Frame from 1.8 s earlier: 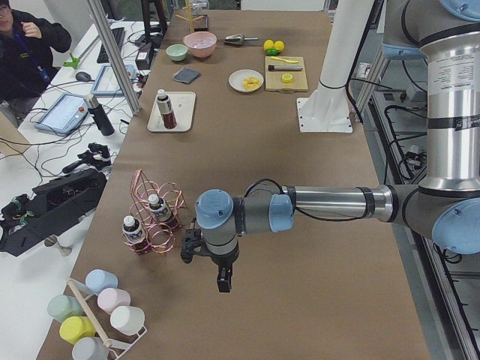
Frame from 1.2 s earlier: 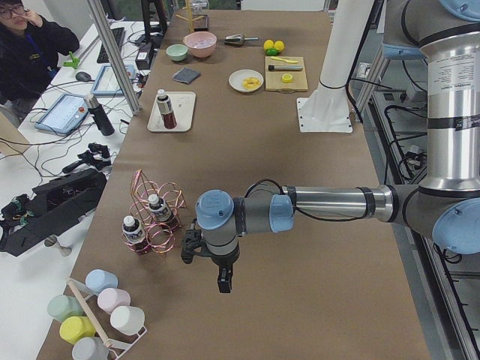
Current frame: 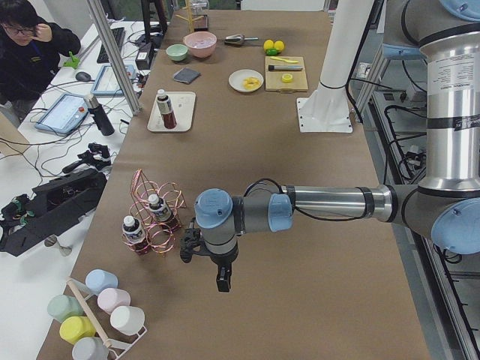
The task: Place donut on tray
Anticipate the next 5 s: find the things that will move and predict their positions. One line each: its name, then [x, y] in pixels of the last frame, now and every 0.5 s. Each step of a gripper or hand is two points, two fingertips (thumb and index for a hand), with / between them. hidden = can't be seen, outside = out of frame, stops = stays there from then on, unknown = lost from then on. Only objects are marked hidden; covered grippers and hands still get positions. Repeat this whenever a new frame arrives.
right gripper: outside outside outside outside outside [238, 16]/[238, 13] [240, 26]/[240, 24] [242, 40]/[242, 37] [243, 56]/[243, 52] [246, 66]/[246, 63] [247, 70]/[247, 67]
person's hand: [36, 35]/[33, 37] [35, 33]/[31, 36] [35, 31]/[30, 35] [34, 26]/[29, 31] [34, 17]/[29, 24] [35, 14]/[29, 19] [36, 15]/[29, 17] [33, 16]/[27, 14] [27, 19]/[23, 12] [29, 25]/[26, 19] [30, 25]/[27, 19]

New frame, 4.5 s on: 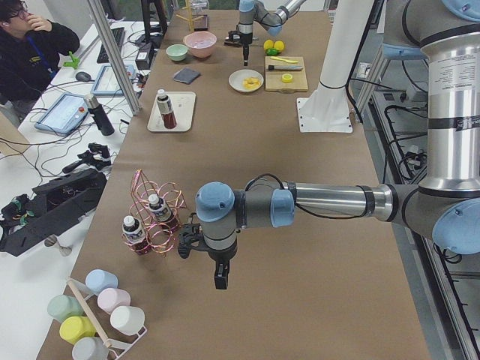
white plate: [246, 80] [246, 80] [246, 80] [246, 80] [246, 81] [247, 82] [233, 82] [218, 81] [205, 84] [192, 88] [180, 91]
yellow donut: [251, 83] [251, 83] [251, 83] [251, 83] [251, 84] [251, 85] [238, 84] [222, 83] [209, 87] [196, 91] [184, 95]
right gripper: [246, 66]/[246, 62] [247, 70]/[247, 67] [247, 74]/[247, 71] [247, 74]/[247, 71] [248, 74]/[248, 72] [248, 74]/[248, 72] [236, 73]/[236, 72] [222, 73]/[223, 71] [211, 75]/[211, 74] [199, 78]/[200, 77] [187, 81]/[188, 80]

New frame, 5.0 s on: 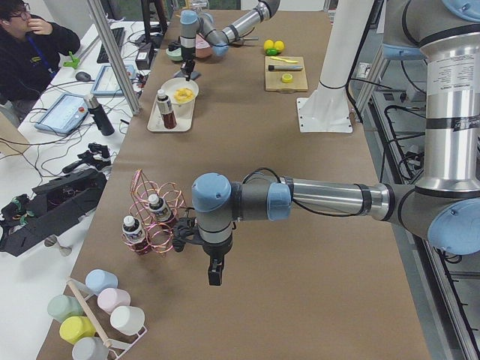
white plate: [180, 91] [175, 98] [174, 99] stops
yellow donut: [184, 94] [179, 102] stops
left gripper: [215, 284]/[215, 280] [216, 286]/[216, 281] [216, 287]/[216, 282] [217, 288]/[217, 283] [218, 288]/[218, 284] [219, 289]/[219, 285] [220, 292]/[220, 287] [221, 294]/[221, 289] [223, 296]/[223, 292] stops
right gripper: [187, 81]/[188, 79] [183, 87]/[183, 85] [182, 88]/[183, 86] [181, 87]/[183, 85] [179, 82]/[185, 80] [178, 78]/[187, 75] [190, 67]/[196, 63] [205, 54]/[205, 50] [222, 40]/[222, 37] [237, 26]/[237, 23] [240, 17]/[240, 14]

